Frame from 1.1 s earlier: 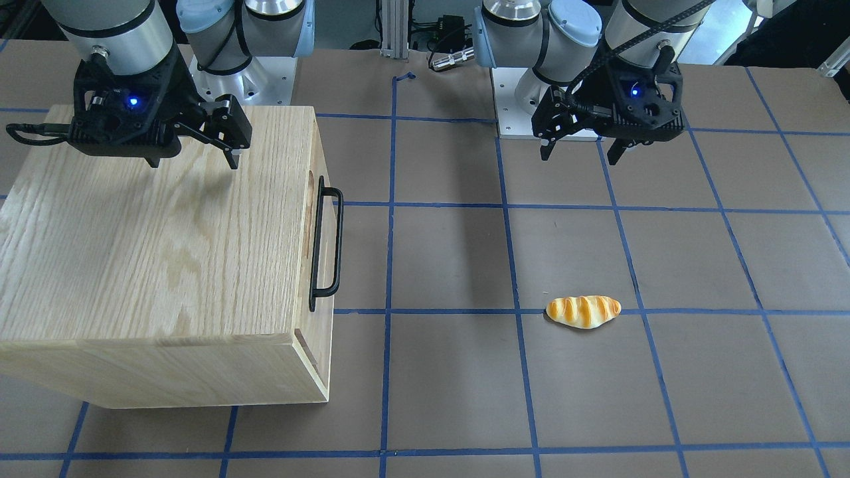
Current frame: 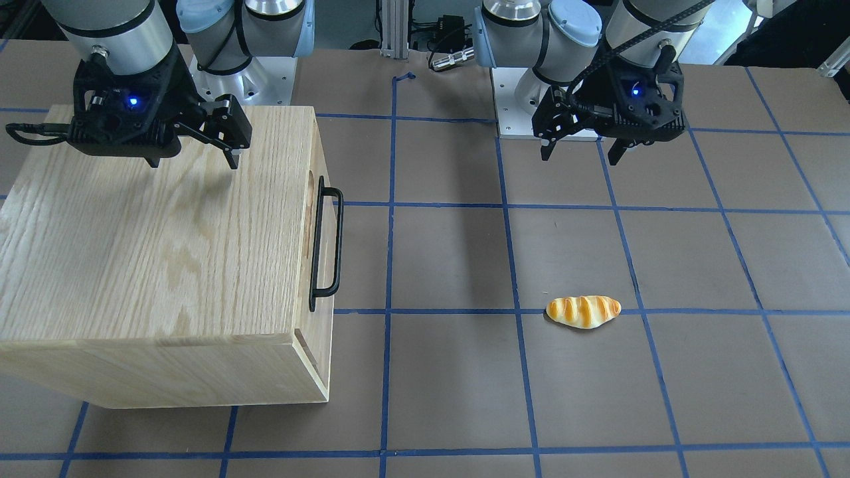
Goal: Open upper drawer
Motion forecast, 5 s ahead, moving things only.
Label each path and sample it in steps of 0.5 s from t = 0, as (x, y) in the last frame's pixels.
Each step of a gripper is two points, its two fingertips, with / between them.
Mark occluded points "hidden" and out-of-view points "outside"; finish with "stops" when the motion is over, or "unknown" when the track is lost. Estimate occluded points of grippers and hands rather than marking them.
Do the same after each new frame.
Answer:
wooden drawer with black handle: (212, 243) (212, 243) (212, 243) (212, 243) (220, 243) (235, 243) (250, 243) (292, 243) (337, 243) (350, 243) (363, 243)
right gripper: (545, 159)/(612, 163) (479, 185)/(546, 191) (414, 210)/(479, 219) (364, 228)/(429, 238) (348, 238)/(413, 249) (360, 245)/(424, 256) (373, 251)/(435, 263) (412, 246)/(474, 256) (456, 239)/(517, 247) (486, 215)/(551, 219) (517, 190)/(585, 191)

